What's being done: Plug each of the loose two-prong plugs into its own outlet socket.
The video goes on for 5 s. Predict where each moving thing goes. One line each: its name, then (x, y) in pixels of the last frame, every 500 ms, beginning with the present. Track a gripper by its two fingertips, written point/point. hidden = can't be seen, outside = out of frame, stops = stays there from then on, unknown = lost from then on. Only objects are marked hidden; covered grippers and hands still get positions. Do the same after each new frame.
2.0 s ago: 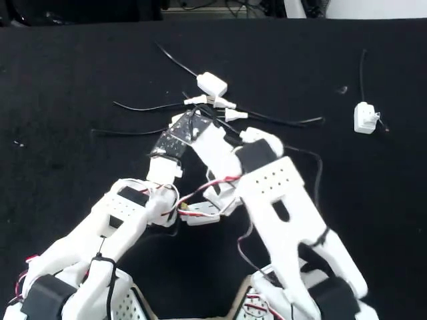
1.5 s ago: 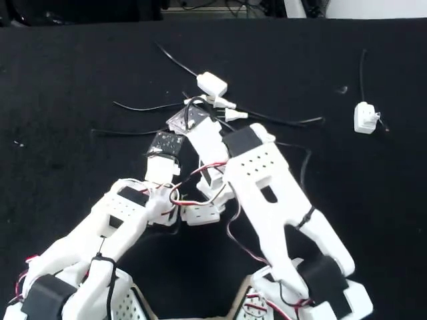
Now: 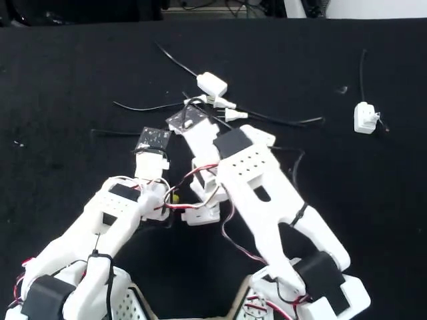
white outlet socket with black cord: (202, 213) (202, 213) (202, 213) (198, 213) (194, 213) (193, 214) (190, 216) stops
white two-prong plug: (212, 203) (215, 205) (218, 208) (215, 207) (211, 206) hidden hidden hidden hidden (211, 217) (212, 217)
left gripper: (177, 200)/(168, 197) (175, 200)/(167, 197) (173, 200)/(165, 197) (174, 200)/(166, 196) (177, 199)/(167, 196) (176, 198)/(167, 194) (173, 194)/(164, 191) (173, 194)/(164, 191) (172, 193)/(163, 190) (167, 190)/(158, 187) (165, 189)/(155, 186)
right gripper: (211, 207)/(218, 201) (215, 208)/(221, 203) (218, 210)/(224, 204) (215, 209)/(221, 204) (210, 209)/(217, 203) (208, 208)/(214, 202) (204, 211)/(211, 206) stops

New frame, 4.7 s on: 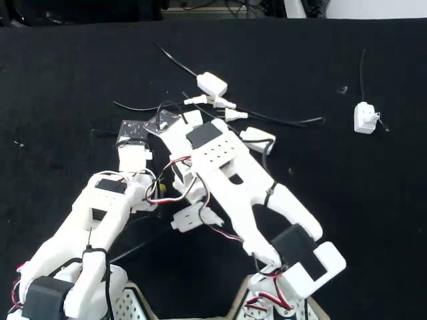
white outlet socket with black cord: (190, 217) (190, 217) (190, 217) (190, 217) (190, 217) (190, 217) (190, 217) (189, 216) (187, 217) (183, 220) (180, 222)
white two-prong plug: (211, 217) (212, 217) (212, 218) (210, 223) (212, 221) (214, 220) (215, 219) (215, 219) (212, 216) (208, 210) (204, 205)
left gripper: (165, 189)/(155, 186) (165, 189)/(155, 186) (165, 189)/(155, 186) (165, 188)/(155, 185) (165, 188)/(155, 185) (164, 188)/(155, 185) (164, 187)/(154, 185) (162, 186)/(153, 183) (161, 183)/(152, 181) (161, 180)/(151, 177) (161, 177)/(151, 173)
right gripper: (202, 210)/(209, 205) (206, 215)/(213, 209) (209, 220)/(216, 215) (208, 225)/(215, 220) (210, 223)/(217, 218) (213, 223)/(220, 218) (215, 223)/(221, 218) (214, 223)/(221, 217) (212, 220)/(219, 214) (210, 214)/(216, 209) (207, 209)/(213, 204)

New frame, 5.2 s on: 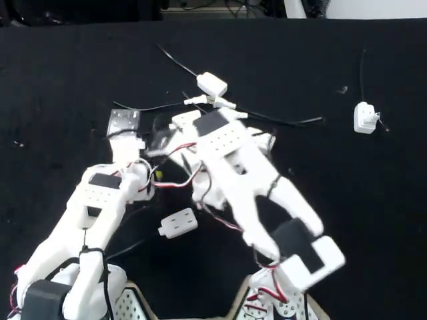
white two-prong plug: (202, 203) (210, 153) (213, 133) (212, 136) (209, 143) (206, 147) (207, 145) (208, 142) (209, 139) (198, 143) (186, 147)
left gripper: (161, 175)/(151, 172) (159, 171)/(145, 168) (151, 111)/(123, 109) (202, 109)/(172, 103) (208, 113)/(180, 104) (199, 121)/(180, 112) (180, 134)/(161, 127) (161, 147)/(143, 142) (143, 160)/(124, 157) (144, 162)/(125, 158) (145, 163)/(126, 159)
right gripper: (206, 207)/(212, 202) (213, 161)/(220, 155) (214, 143)/(221, 137) (214, 152)/(223, 146) (211, 156)/(220, 149) (211, 157)/(218, 149) (211, 154)/(218, 147) (210, 151)/(218, 144) (210, 147)/(218, 141) (200, 151)/(207, 144) (191, 154)/(196, 147)

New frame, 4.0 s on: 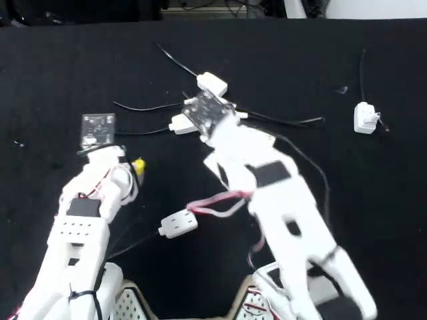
white two-prong plug: (209, 139) (198, 143) (186, 147) (179, 149) (179, 150) (179, 150) (179, 149) (178, 144) (173, 138) (168, 139) (164, 143)
left gripper: (143, 160)/(124, 157) (144, 162)/(125, 158) (145, 163)/(126, 159) (145, 164)/(127, 160) (145, 164)/(127, 160) (145, 164)/(127, 160) (145, 164)/(127, 160) (145, 164)/(127, 160) (141, 147)/(120, 145) (140, 137)/(116, 135) (142, 137)/(119, 135)
right gripper: (210, 147)/(218, 141) (200, 151)/(207, 144) (191, 154)/(196, 147) (185, 157)/(190, 150) (186, 159)/(191, 152) (186, 159)/(192, 152) (187, 158)/(192, 152) (184, 152)/(190, 146) (178, 145)/(183, 139) (172, 145)/(178, 139) (168, 149)/(173, 142)

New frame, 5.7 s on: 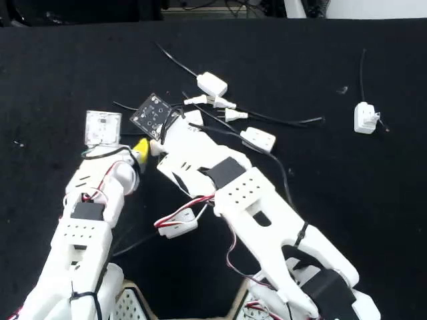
white outlet socket with black cord: (179, 223) (179, 223) (179, 223) (179, 223) (179, 223) (179, 223) (179, 223) (179, 223) (171, 228) stops
white two-prong plug: (158, 148) (161, 153) hidden (194, 206) hidden hidden hidden (199, 215) (193, 217) (194, 218) hidden
left gripper: (146, 139)/(123, 136) (134, 151)/(112, 148) (120, 184)/(103, 183) (117, 215)/(101, 213) (117, 214)/(100, 211) (116, 213)/(99, 210) (116, 213)/(99, 210) (116, 213)/(99, 210) (116, 213)/(99, 210) (119, 211)/(103, 208) (133, 221)/(120, 214)
right gripper: (162, 154)/(167, 147) (166, 162)/(171, 155) (178, 183)/(184, 177) (193, 208)/(200, 203) (191, 212)/(198, 207) (191, 215)/(198, 210) (191, 216)/(198, 211) (196, 217)/(203, 211) (192, 218)/(199, 213) (192, 219)/(199, 214) (210, 212)/(217, 207)

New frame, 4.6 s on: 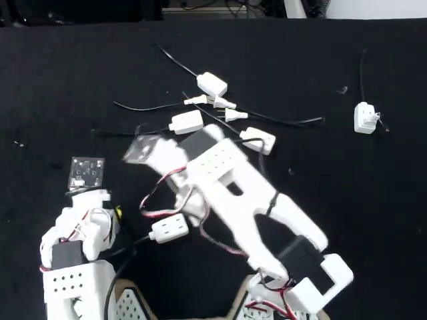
white outlet socket with black cord: (169, 229) (169, 229) (169, 229) (175, 220) stops
white two-prong plug: (194, 218) hidden hidden hidden hidden (194, 172) (182, 163) (174, 166) (168, 168) (172, 172) (183, 176)
left gripper: (120, 211)/(104, 207) (136, 223)/(124, 216) (152, 236)/(144, 225) (161, 225)/(152, 213) (156, 201)/(148, 189) (159, 157)/(154, 149) (159, 151)/(153, 143) (159, 150)/(152, 143) (158, 151)/(151, 144) (146, 159)/(139, 151) (125, 173)/(119, 163)
right gripper: (193, 219)/(199, 214) (215, 211)/(222, 205) (237, 202)/(244, 196) (241, 200)/(248, 195) (240, 199)/(247, 194) (201, 181)/(207, 174) (187, 171)/(193, 163) (178, 173)/(185, 166) (173, 176)/(179, 168) (177, 179)/(183, 172) (187, 183)/(193, 176)

